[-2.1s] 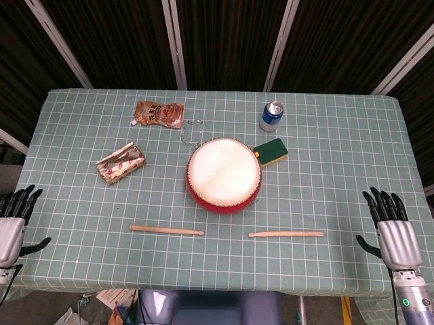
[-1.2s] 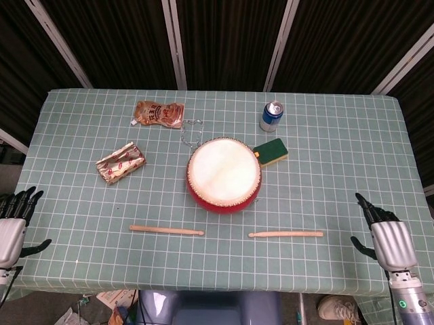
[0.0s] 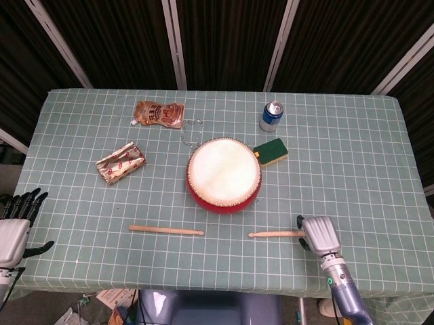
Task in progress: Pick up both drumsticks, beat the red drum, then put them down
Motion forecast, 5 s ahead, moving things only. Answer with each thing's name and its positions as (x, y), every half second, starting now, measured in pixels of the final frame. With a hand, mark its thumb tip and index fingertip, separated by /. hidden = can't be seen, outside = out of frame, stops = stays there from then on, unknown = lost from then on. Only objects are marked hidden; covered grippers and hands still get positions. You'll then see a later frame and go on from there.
wooden drumstick: (167, 230) (167, 230) (167, 230) (167, 230) (167, 230) (167, 230) (167, 230) (167, 230) (167, 230) (167, 229) (162, 216)
wooden drumstick: (285, 234) (285, 234) (286, 233) (282, 233) (300, 218) (315, 209) (319, 207) stops
left robot hand: (54, 242)/(47, 194) (54, 242)/(47, 193) (53, 242)/(46, 194) (55, 243)/(48, 194) (59, 242)/(54, 194) (86, 231)/(86, 205) (120, 228)/(122, 214) (140, 232)/(142, 220) (145, 233)/(146, 224) (145, 230)/(146, 224) (138, 218)/(138, 211)
right robot hand: (300, 240)/(300, 227) (306, 238)/(305, 227) (309, 236)/(309, 229) (307, 234)/(307, 227) (325, 224)/(326, 218) (338, 219)/(340, 212) stops

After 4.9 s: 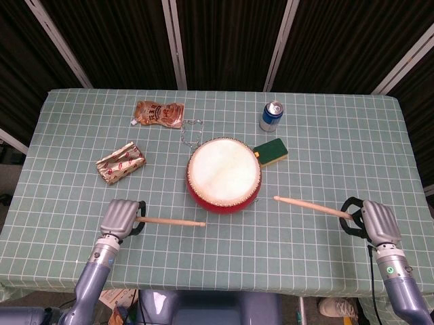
wooden drumstick: (166, 221) (146, 195) (147, 159) (153, 147) (156, 143) (153, 142) (150, 142) (151, 145) (173, 148) (193, 145) (191, 153)
wooden drumstick: (319, 208) (321, 202) (315, 188) (299, 173) (281, 168) (270, 161) (260, 159) (265, 166) (290, 142) (308, 138) (318, 140)
left robot hand: (142, 223)/(142, 216) (122, 199)/(121, 192) (123, 163)/(122, 156) (128, 150)/(128, 143) (130, 146)/(130, 139) (128, 145)/(128, 138) (125, 144)/(125, 137) (126, 147)/(126, 140) (147, 147)/(147, 141) (168, 146)/(168, 139) (168, 155)/(169, 148)
right robot hand: (340, 218)/(342, 211) (342, 215)/(344, 207) (340, 198)/(341, 191) (325, 181)/(326, 173) (307, 174)/(308, 166) (295, 169)/(296, 161) (285, 167)/(286, 159) (293, 168)/(292, 161) (317, 151)/(319, 143) (335, 148)/(337, 141) (344, 150)/(347, 143)

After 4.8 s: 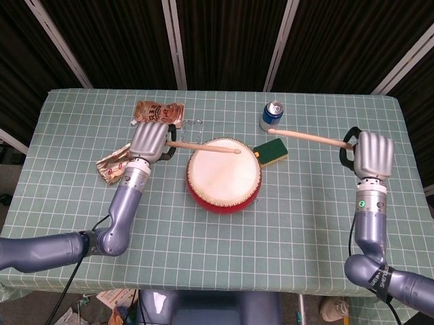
wooden drumstick: (198, 147) (180, 163) (173, 130) (166, 104) (159, 108) (159, 115) (174, 127) (201, 137) (191, 158) (189, 164) (181, 167)
wooden drumstick: (315, 139) (321, 142) (301, 144) (280, 146) (263, 159) (268, 168) (298, 152) (308, 153) (318, 156) (324, 158) (323, 169)
left robot hand: (173, 148)/(174, 140) (161, 166)/(161, 159) (150, 134)/(150, 126) (140, 108)/(139, 101) (134, 111)/(133, 103) (134, 117)/(133, 110) (147, 127)/(147, 120) (172, 136)/(173, 129) (170, 158)/(171, 151) (168, 166)/(170, 159) (154, 174)/(155, 166)
right robot hand: (342, 148)/(345, 141) (346, 154)/(349, 146) (327, 153)/(330, 145) (308, 152)/(309, 145) (291, 161)/(292, 153) (294, 167)/(294, 159) (325, 157)/(326, 150) (337, 160)/(339, 152) (346, 163)/(348, 155) (353, 165)/(355, 158) (352, 176)/(354, 169)

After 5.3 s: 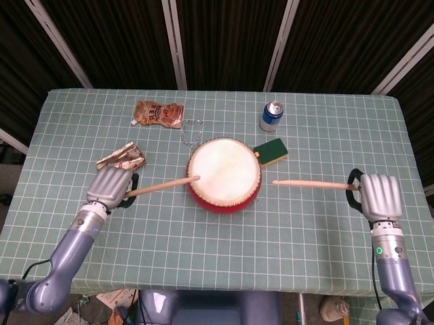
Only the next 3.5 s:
wooden drumstick: (159, 187) (153, 203) (157, 214) (160, 219) (160, 212) (156, 198) (153, 185) (152, 184)
wooden drumstick: (320, 184) (321, 212) (320, 229) (316, 234) (317, 235) (316, 236) (313, 236) (312, 237)
left robot hand: (134, 196)/(134, 189) (131, 213)/(131, 206) (135, 223)/(135, 216) (138, 225)/(139, 218) (138, 230)/(146, 207) (127, 233)/(140, 192) (108, 229)/(115, 184) (76, 236)/(75, 187)
right robot hand: (348, 190)/(350, 183) (348, 217)/(349, 209) (346, 233)/(347, 226) (342, 238)/(342, 231) (343, 239)/(343, 232) (345, 241)/(344, 231) (347, 243)/(344, 228) (351, 237)/(349, 204)

